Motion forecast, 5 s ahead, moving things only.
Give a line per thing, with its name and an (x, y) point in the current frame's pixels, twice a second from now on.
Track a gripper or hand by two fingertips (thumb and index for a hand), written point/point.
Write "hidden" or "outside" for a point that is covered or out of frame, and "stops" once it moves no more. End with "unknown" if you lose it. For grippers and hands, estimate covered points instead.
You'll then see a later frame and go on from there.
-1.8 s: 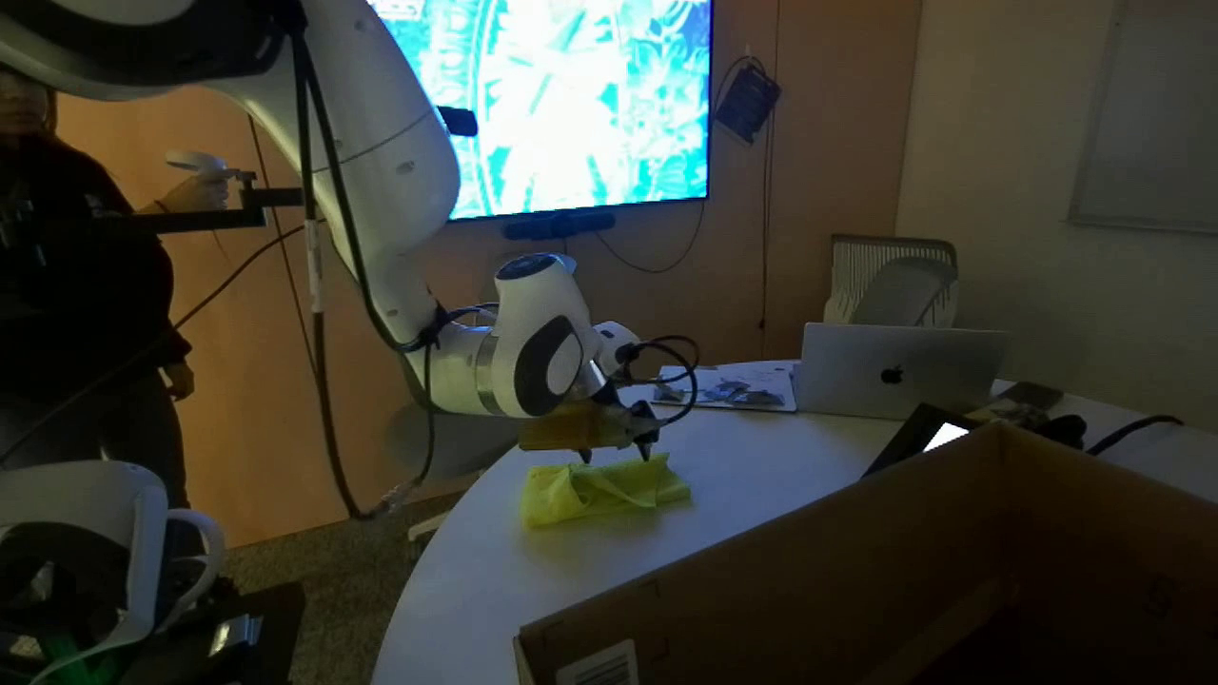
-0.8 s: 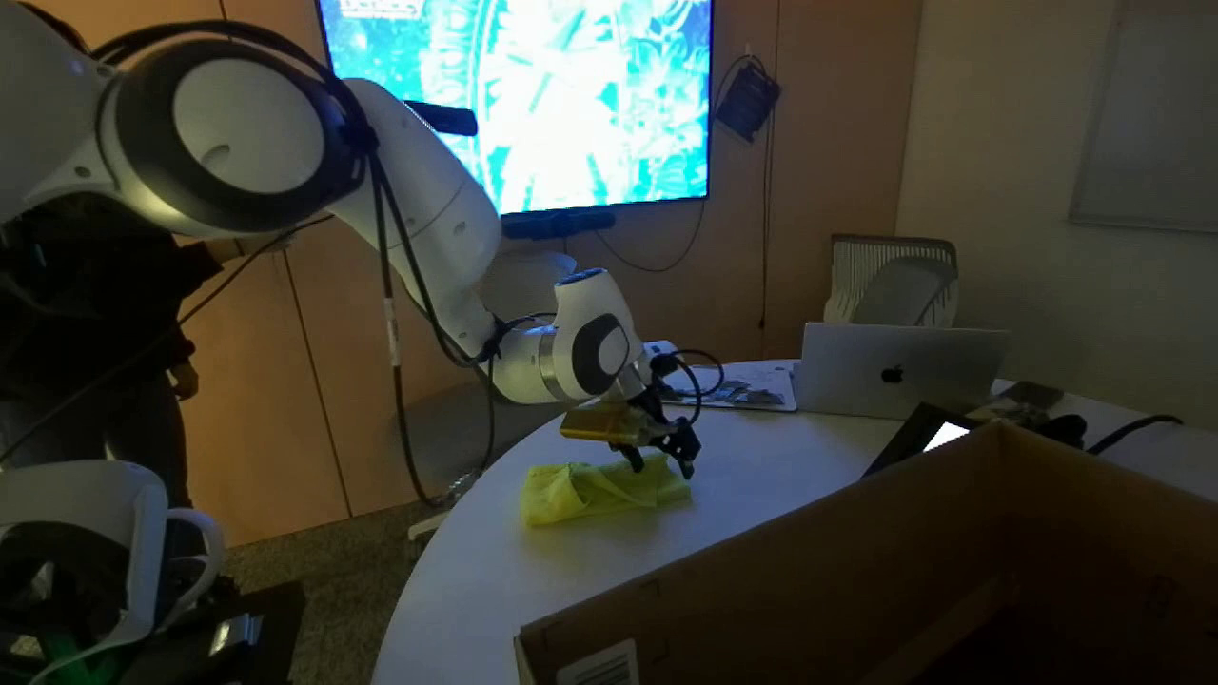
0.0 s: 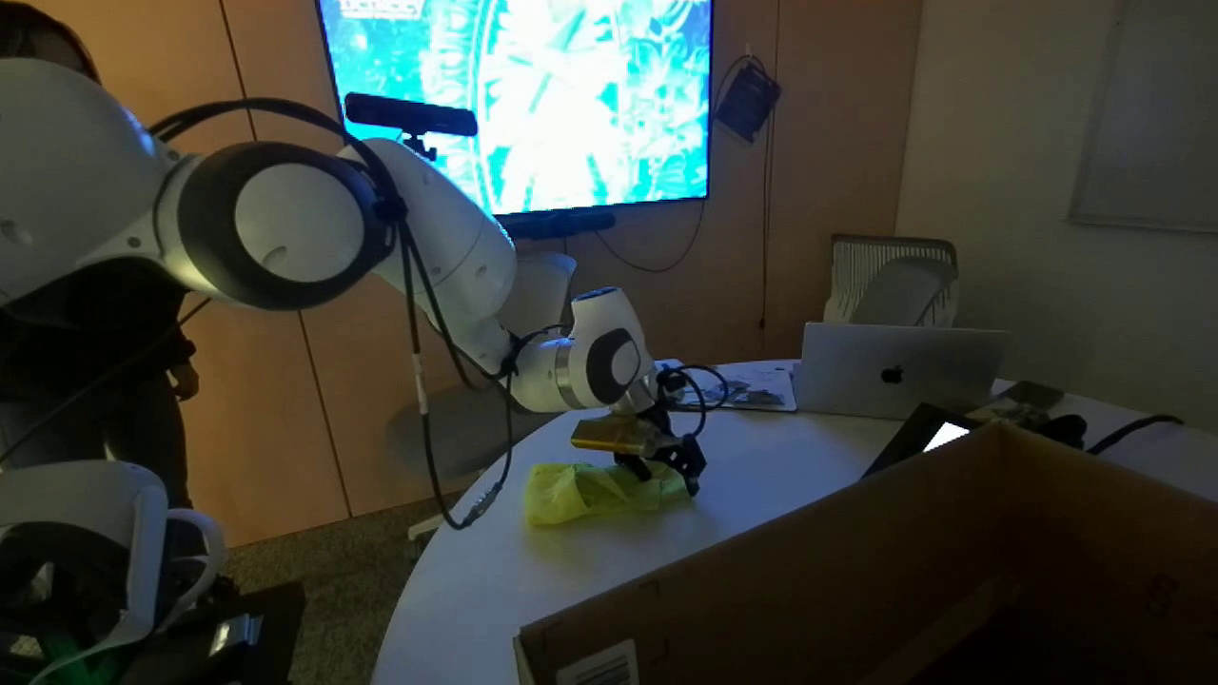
yellow cloth: (601, 491) (604, 490) (603, 489) (600, 490) (608, 495) (632, 506) (627, 505) (589, 492) (559, 481) (563, 478) (610, 488)
hand on the left: outside outside outside outside outside (111, 151)/(135, 167) (115, 148)/(139, 163) (147, 175)/(169, 189) (174, 194)/(193, 208) (170, 175)/(189, 190) (168, 183)/(187, 195)
gripper: (694, 491)/(650, 485) (690, 498)/(670, 495) (681, 498)/(678, 498) (671, 499)/(669, 499) (687, 495)/(685, 494) (721, 501)/(719, 500) (682, 490)/(681, 489) (629, 460)/(627, 460) (597, 460)/(595, 460) (623, 458)/(621, 459) (689, 449)/(687, 450)

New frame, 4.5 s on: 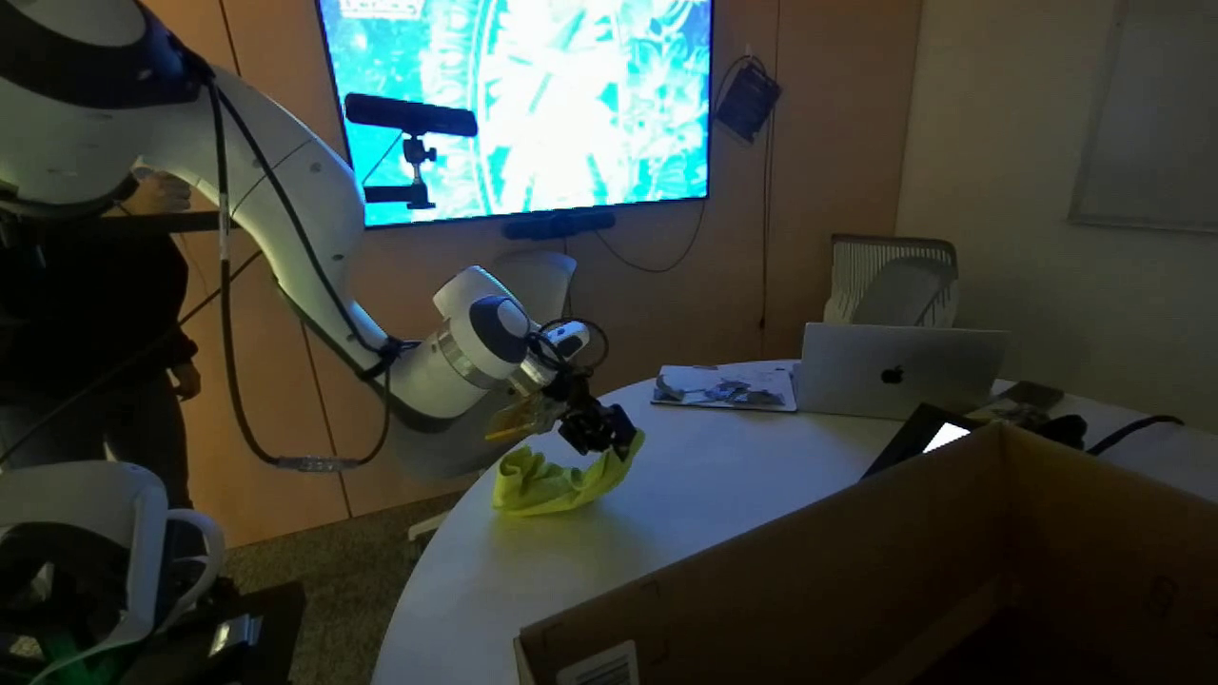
yellow cloth: (563, 478) (613, 488) (633, 480) (651, 470) (645, 465) (620, 470) (592, 483) (589, 496) (580, 500) (569, 500) (569, 500)
hand on the left: (169, 173)/(188, 188) (168, 184)/(187, 196) outside outside outside (179, 181)/(202, 196) (173, 185)/(199, 200) (169, 185)/(201, 199) (164, 169)/(202, 182) (168, 169)/(206, 182) (191, 209)/(223, 222)
gripper: (627, 458)/(625, 458) (692, 450)/(691, 450) (702, 428)/(700, 428) (704, 383)/(703, 384) (656, 394)/(655, 395) (599, 406)/(598, 406) (550, 438)/(548, 437) (554, 503)/(551, 501) (575, 500)/(547, 488) (592, 463)/(546, 447) (584, 474)/(540, 456)

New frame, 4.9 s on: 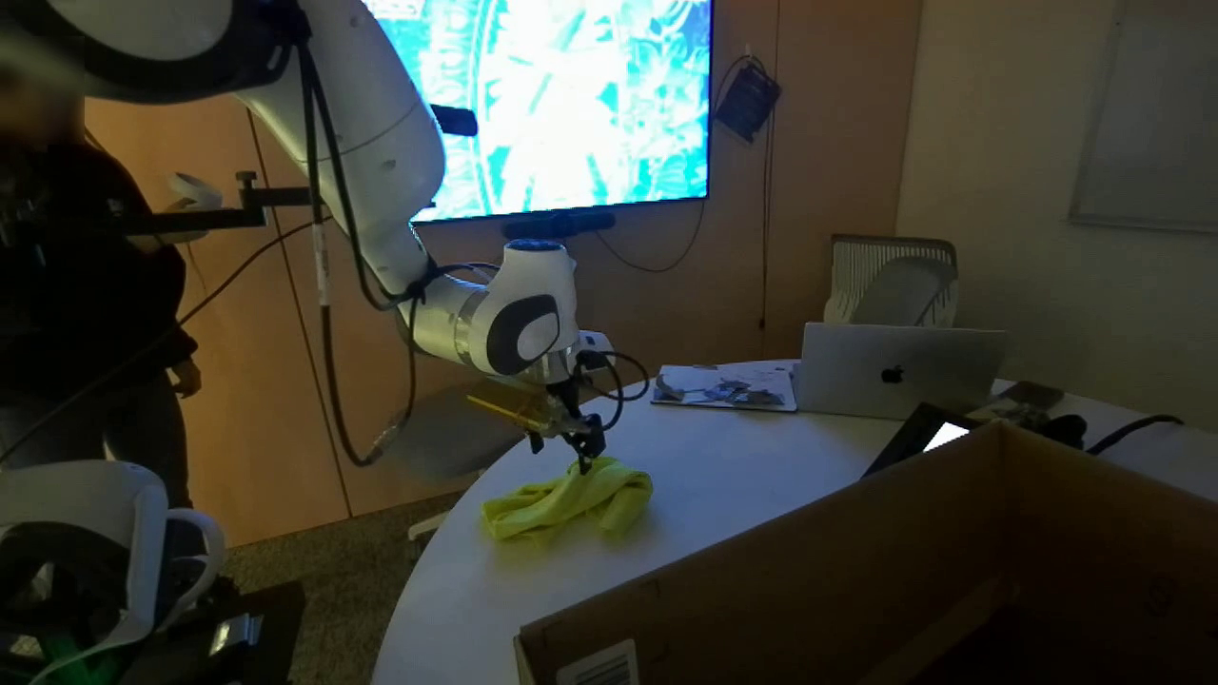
yellow cloth: (569, 500) (569, 500) (569, 501) (570, 503) (576, 502) (613, 463) (702, 391) (803, 372) (904, 352) (971, 561) hidden
hand on the left: (185, 202)/(215, 217) (210, 230)/(244, 237) (199, 230)/(226, 238) (160, 206)/(184, 215) (126, 166)/(150, 175) outside outside outside outside outside outside
gripper: (586, 468)/(541, 449) (597, 489)/(555, 472) (602, 506)/(562, 492) (603, 504)/(583, 497) (600, 500)/(596, 498) (635, 454)/(630, 453) (731, 371)/(725, 372) (842, 309)/(835, 313) (924, 347)/(921, 353) (1004, 656)/(982, 654) outside

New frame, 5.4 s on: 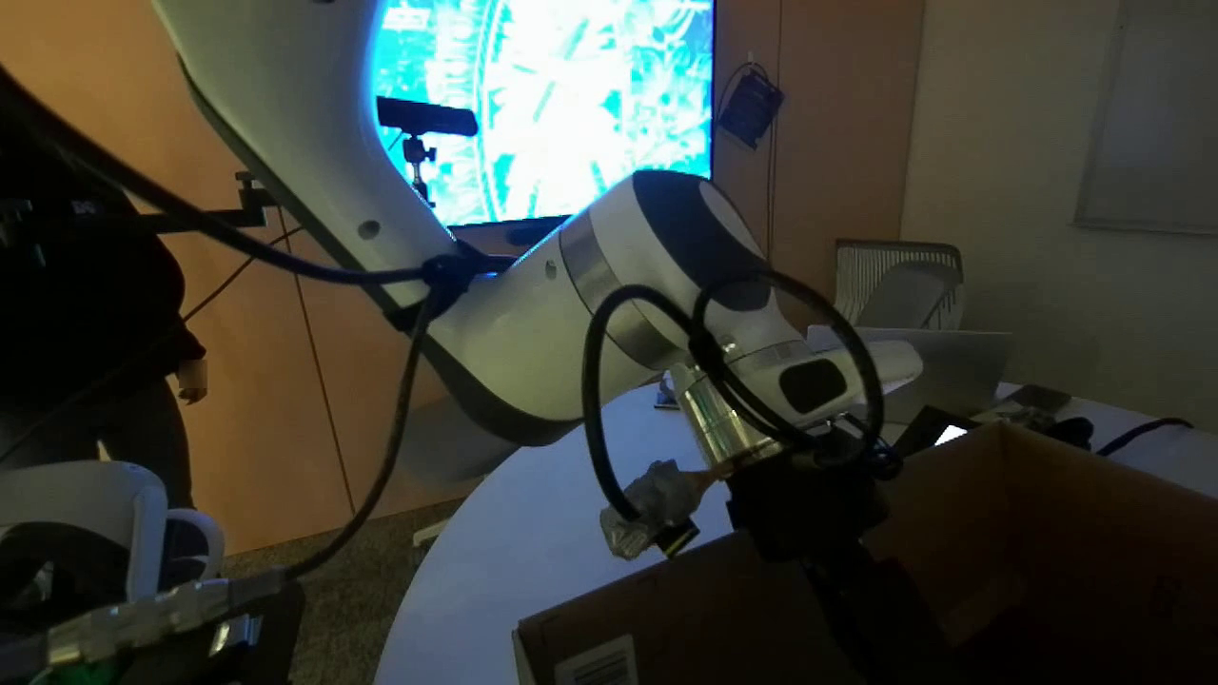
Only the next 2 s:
hand on the right: (181, 392)/(190, 403) (177, 394)/(185, 405) (192, 393)/(200, 403) (209, 391)/(216, 401) (221, 390)/(228, 400)
gripper: outside (908, 588)/(853, 554) (811, 366)/(776, 379) (645, 208)/(624, 234) (563, 174)/(544, 192)

